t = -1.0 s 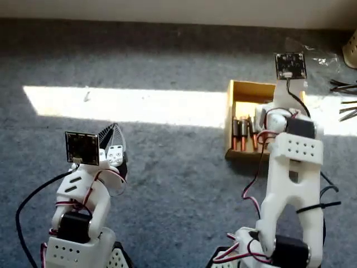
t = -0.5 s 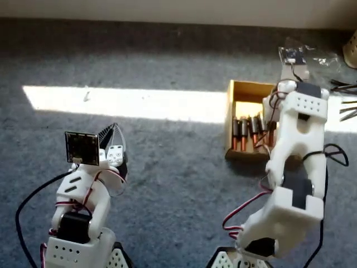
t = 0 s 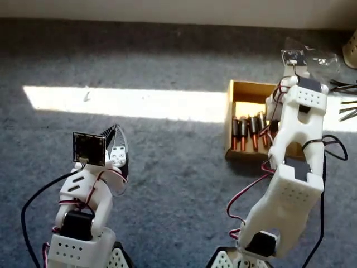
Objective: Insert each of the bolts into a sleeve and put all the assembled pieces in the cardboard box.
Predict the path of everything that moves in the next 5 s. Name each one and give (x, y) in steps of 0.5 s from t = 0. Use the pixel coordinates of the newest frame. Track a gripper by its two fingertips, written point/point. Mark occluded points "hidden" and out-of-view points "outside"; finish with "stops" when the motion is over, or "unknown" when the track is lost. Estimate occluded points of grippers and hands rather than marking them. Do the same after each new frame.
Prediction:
orange bolt in black sleeve: (274, 130) (275, 134) (277, 137) (278, 137) hidden hidden hidden (278, 137) stops
left gripper: (116, 125)/(119, 125) (116, 124)/(119, 124) (116, 124)/(119, 124) (114, 123)/(117, 123) (102, 121)/(105, 121) (93, 119)/(95, 119) (85, 117)/(89, 117) (80, 117)/(83, 117) (84, 122)/(87, 122) (91, 131)/(94, 131) (97, 148)/(101, 148)
right gripper: (270, 125)/(279, 126) (272, 129)/(280, 130) (273, 133)/(283, 134) (272, 130)/(285, 131) (267, 117)/(278, 116) (259, 113)/(269, 111) (248, 123)/(256, 122) (242, 133)/(249, 132) (245, 143)/(252, 143) (237, 155)/(243, 154) (234, 167)/(238, 167)

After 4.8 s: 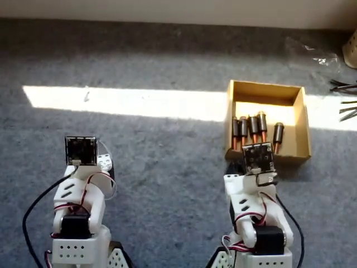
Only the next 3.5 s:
left gripper: (94, 139)/(98, 139) (102, 160)/(105, 160) (104, 177)/(107, 177) (101, 187)/(104, 187) (91, 186)/(94, 186) stops
right gripper: (234, 161)/(239, 160) (233, 177)/(237, 177) (232, 186)/(236, 186) (230, 191)/(234, 191) stops

